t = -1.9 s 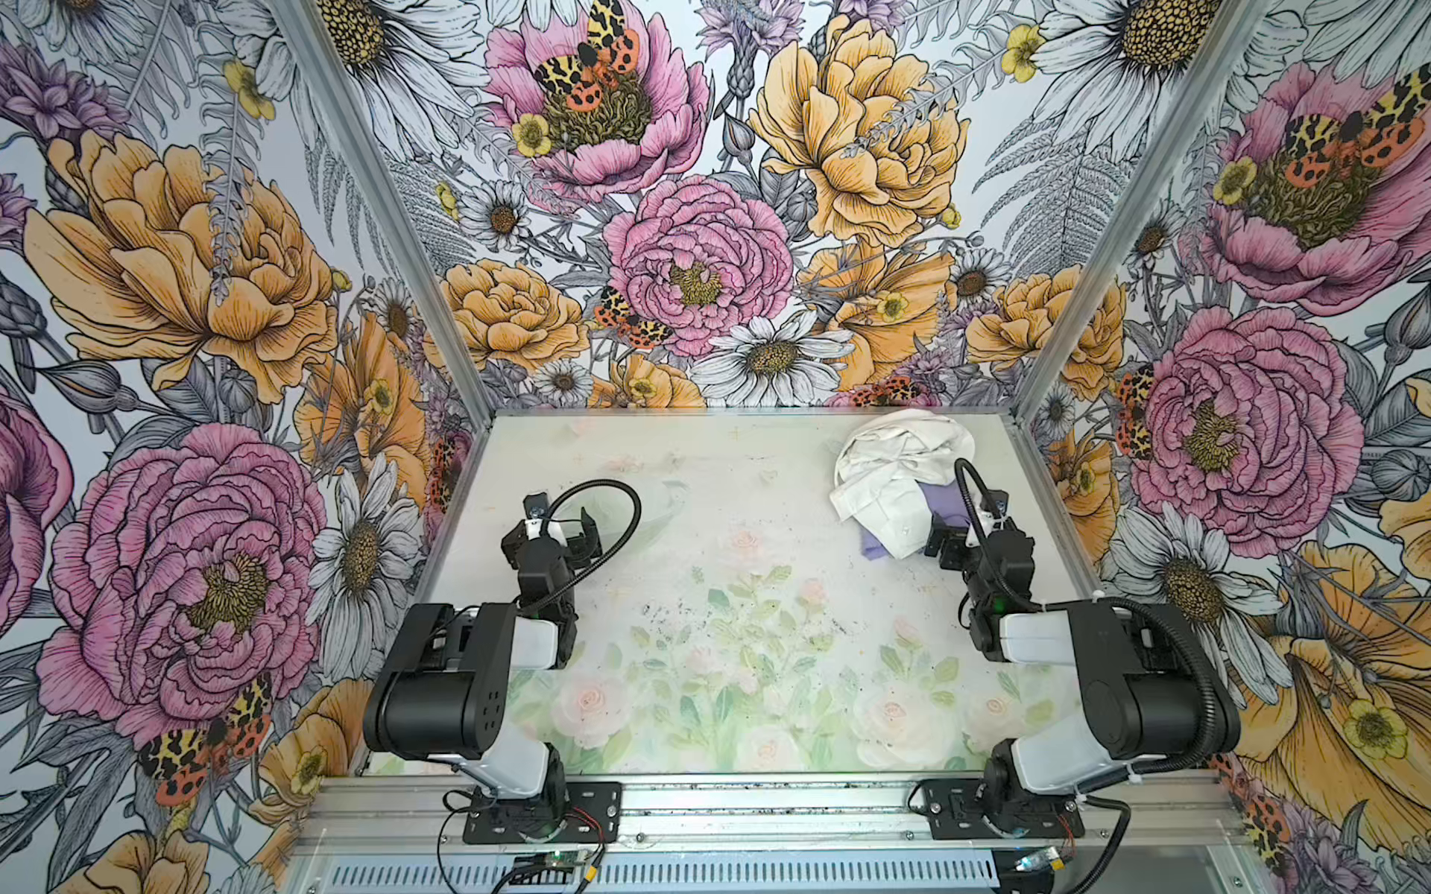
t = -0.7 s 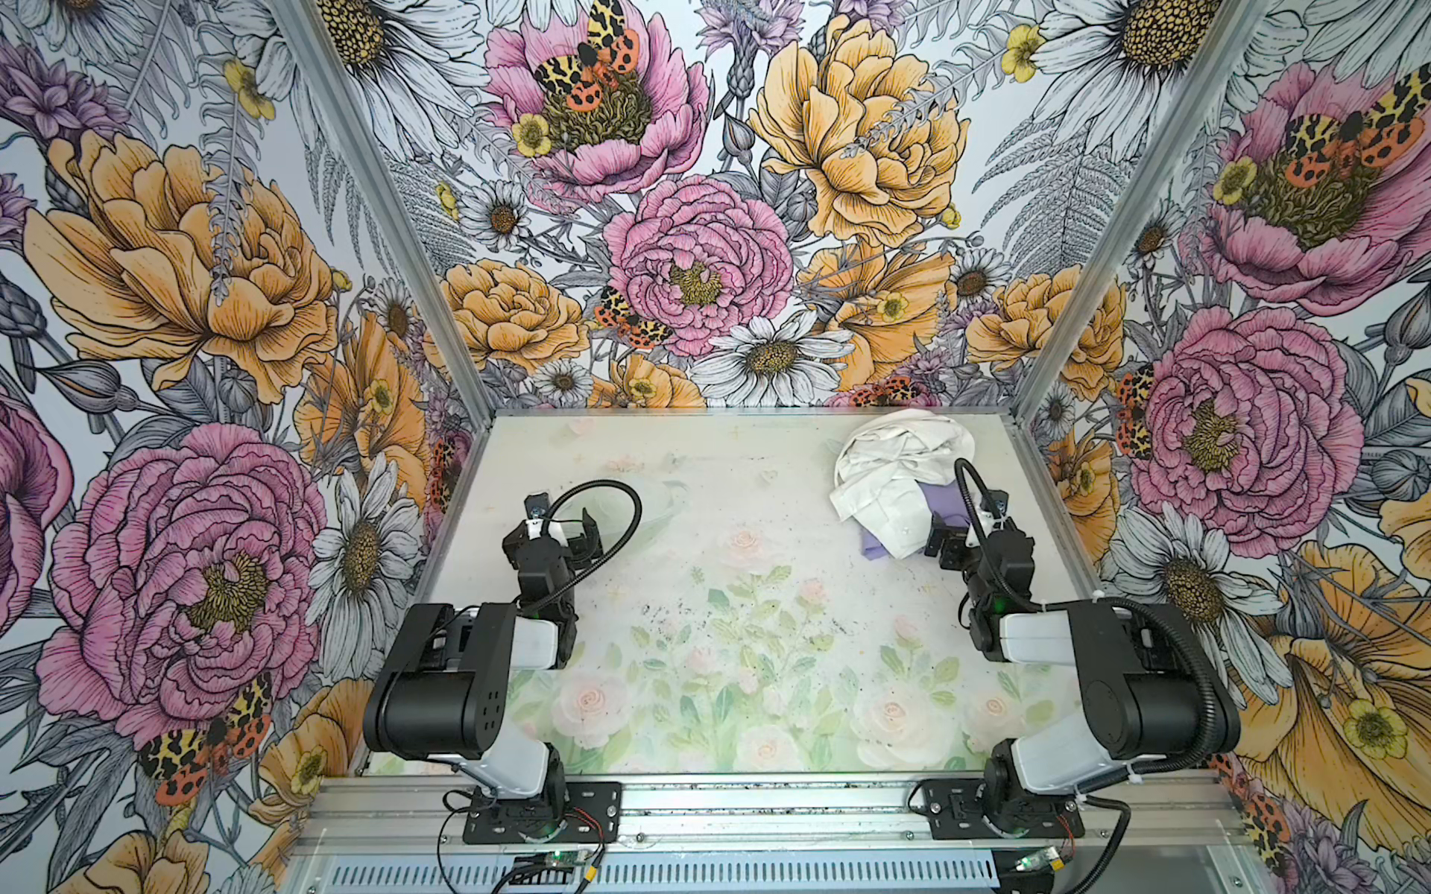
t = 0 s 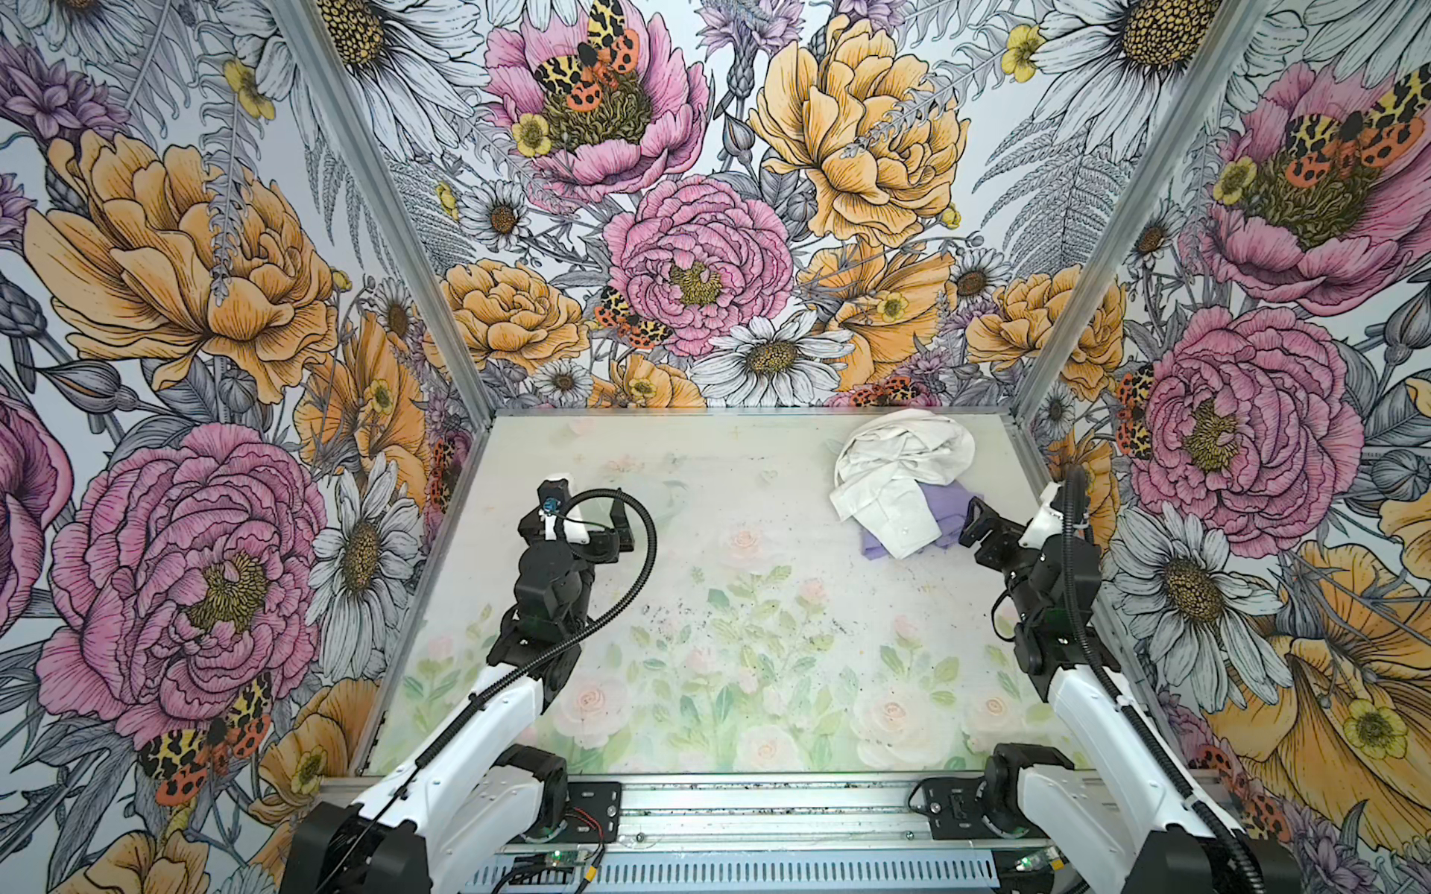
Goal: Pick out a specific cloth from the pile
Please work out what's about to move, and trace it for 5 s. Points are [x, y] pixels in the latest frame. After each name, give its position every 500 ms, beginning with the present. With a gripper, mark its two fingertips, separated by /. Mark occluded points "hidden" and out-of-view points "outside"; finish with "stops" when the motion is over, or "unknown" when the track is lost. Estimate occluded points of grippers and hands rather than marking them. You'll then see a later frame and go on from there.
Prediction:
purple cloth: [917, 516] [917, 516] [917, 516] [917, 516] [917, 516] [917, 516] [919, 516] [923, 512] [949, 506] [965, 494] [977, 476]
left gripper: [541, 501]/[617, 496] [611, 509]/[683, 536] [640, 521]/[713, 563] [636, 523]/[711, 567] stops
right gripper: [961, 532]/[977, 496] [958, 528]/[967, 502] [955, 523]/[959, 503] [950, 521]/[955, 501] [945, 519]/[950, 498] [940, 515]/[946, 500] [941, 512]/[946, 506] [949, 492]/[954, 488] [959, 468]/[966, 463] [972, 452]/[979, 446] [984, 433]/[990, 426]

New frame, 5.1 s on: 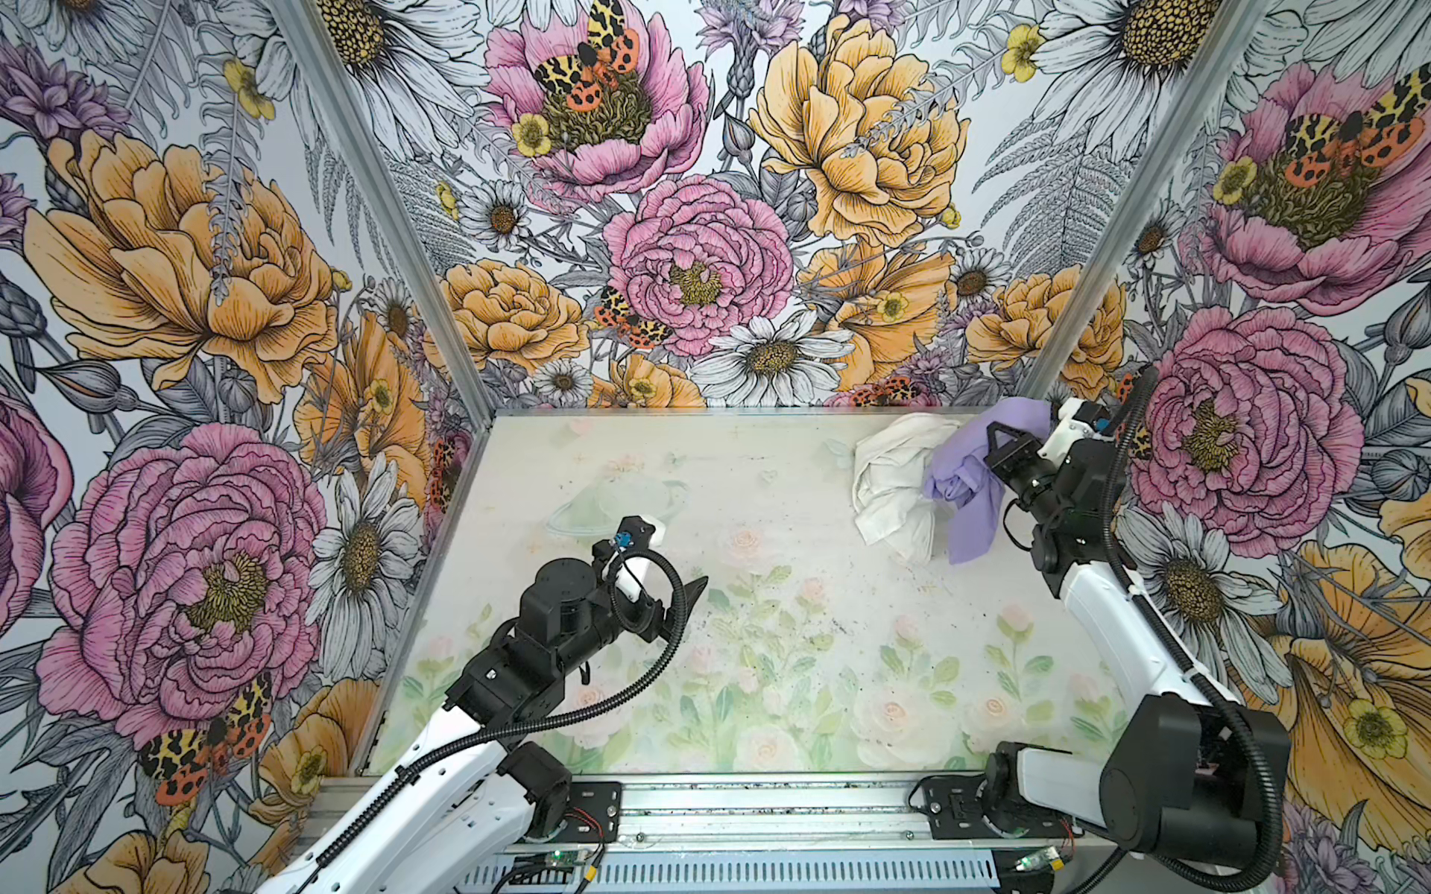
purple cloth: [979, 472] [961, 449] [923, 429] [864, 427] [802, 430] [739, 438] [685, 439] [632, 456] [616, 494] [625, 500] [626, 501]
right gripper: [986, 429]/[993, 422] [968, 406]/[974, 400] [927, 387]/[933, 380] [863, 389]/[869, 383] [793, 395]/[800, 388] [726, 405]/[732, 398] [676, 406]/[682, 399] [622, 423]/[626, 417] [626, 469]/[631, 462] [660, 493]/[666, 478] [656, 496]/[669, 477]

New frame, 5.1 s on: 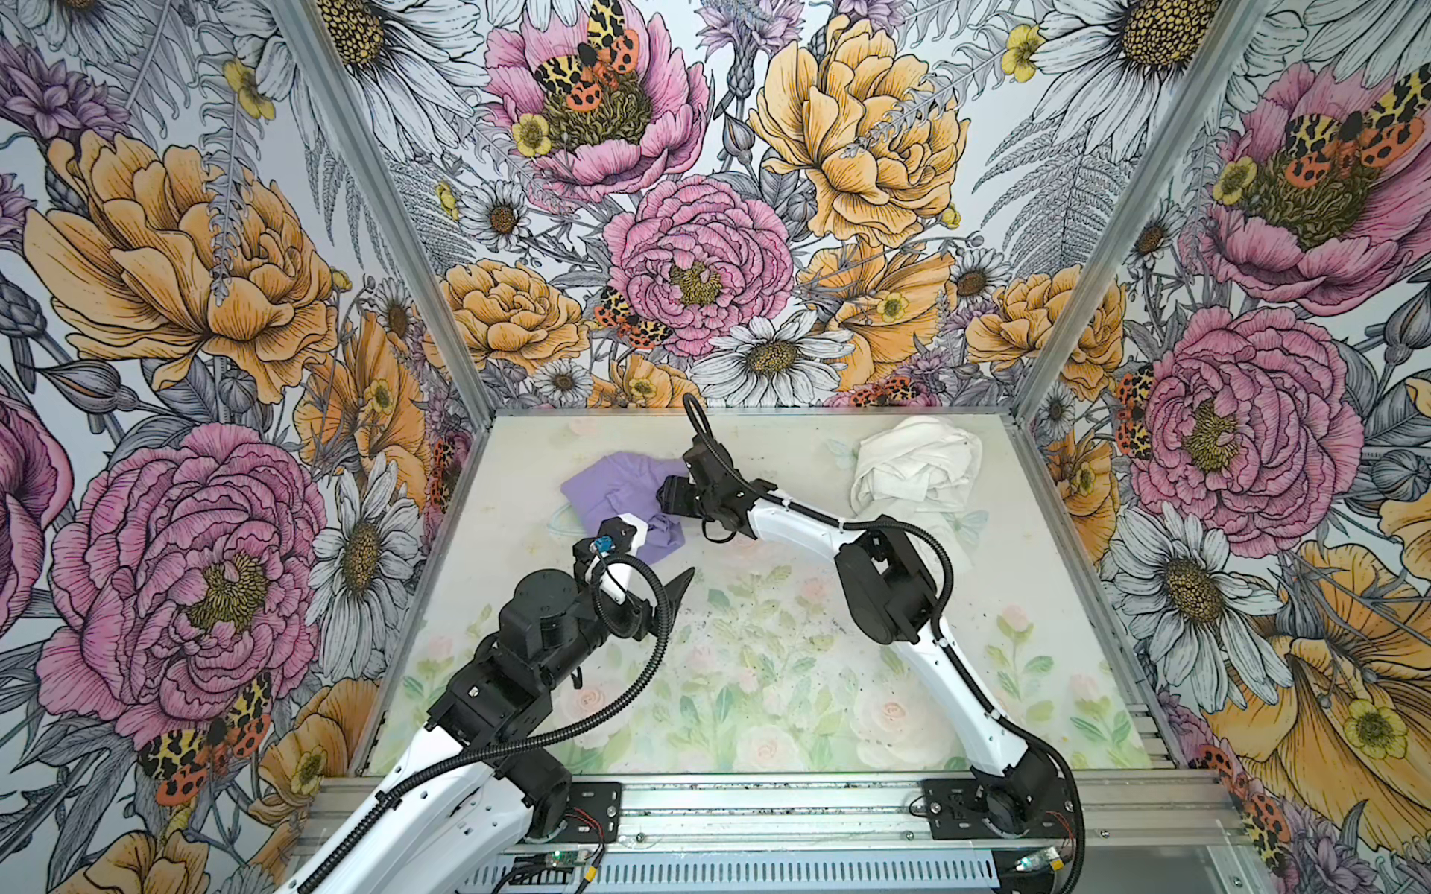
left gripper: [613, 527]/[695, 568] [608, 527]/[693, 563] [590, 526]/[680, 554] [552, 520]/[644, 522] [515, 527]/[597, 518] [506, 532]/[579, 520] [509, 533]/[573, 521] [525, 520]/[585, 515] [530, 514]/[590, 507] stops
right gripper: [655, 496]/[669, 476] [648, 454]/[664, 434] [676, 431]/[696, 419] [780, 418]/[809, 419] [892, 459]/[925, 470] [931, 496]/[963, 506] [946, 524]/[977, 530] [936, 519]/[967, 522] stops

